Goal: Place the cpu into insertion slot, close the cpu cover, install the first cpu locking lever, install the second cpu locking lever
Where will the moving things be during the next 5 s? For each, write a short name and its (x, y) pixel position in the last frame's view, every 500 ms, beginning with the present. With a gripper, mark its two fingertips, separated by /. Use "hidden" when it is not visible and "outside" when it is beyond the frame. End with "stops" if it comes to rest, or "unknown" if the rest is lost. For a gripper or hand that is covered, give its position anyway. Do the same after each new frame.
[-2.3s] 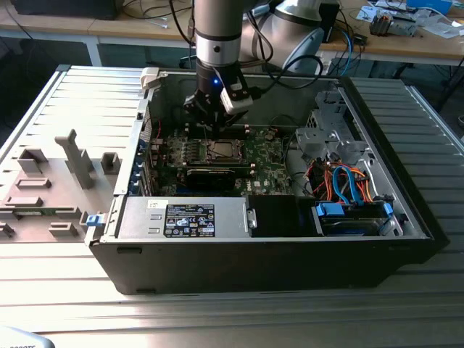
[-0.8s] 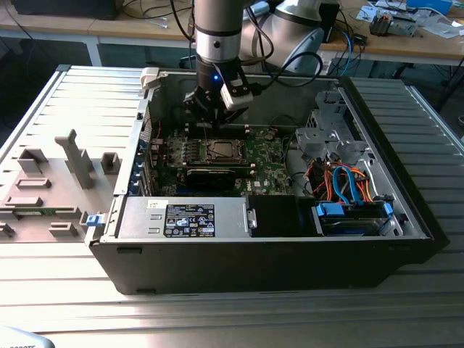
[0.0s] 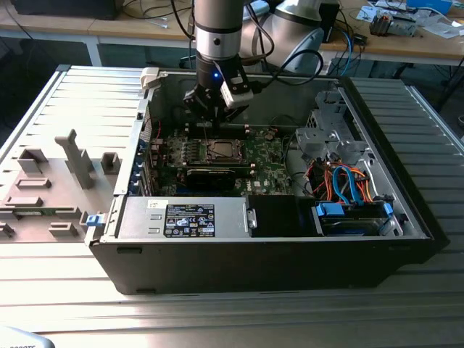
gripper: (216, 135)/(216, 135) (216, 134)/(216, 134) (216, 134)/(216, 134) (214, 134)/(213, 134) (211, 134)/(210, 134) (207, 133)/(207, 133) (204, 133)/(204, 133) (202, 132)/(201, 132) (201, 131)/(200, 131) (200, 129)/(199, 129) (197, 128)/(197, 128)

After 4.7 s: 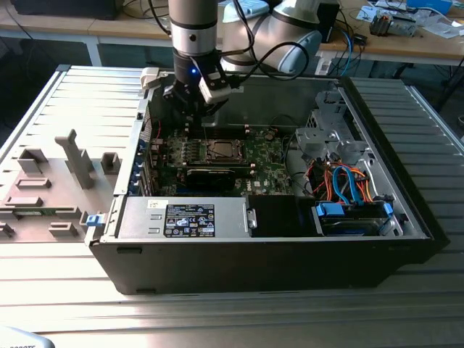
gripper: (199, 129)/(198, 129) (197, 127)/(197, 127) (197, 124)/(197, 124) (197, 122)/(197, 122) (197, 121)/(197, 121) (197, 121)/(197, 121) (198, 121)/(198, 121) (200, 121)/(200, 121) (202, 121)/(202, 121) stops

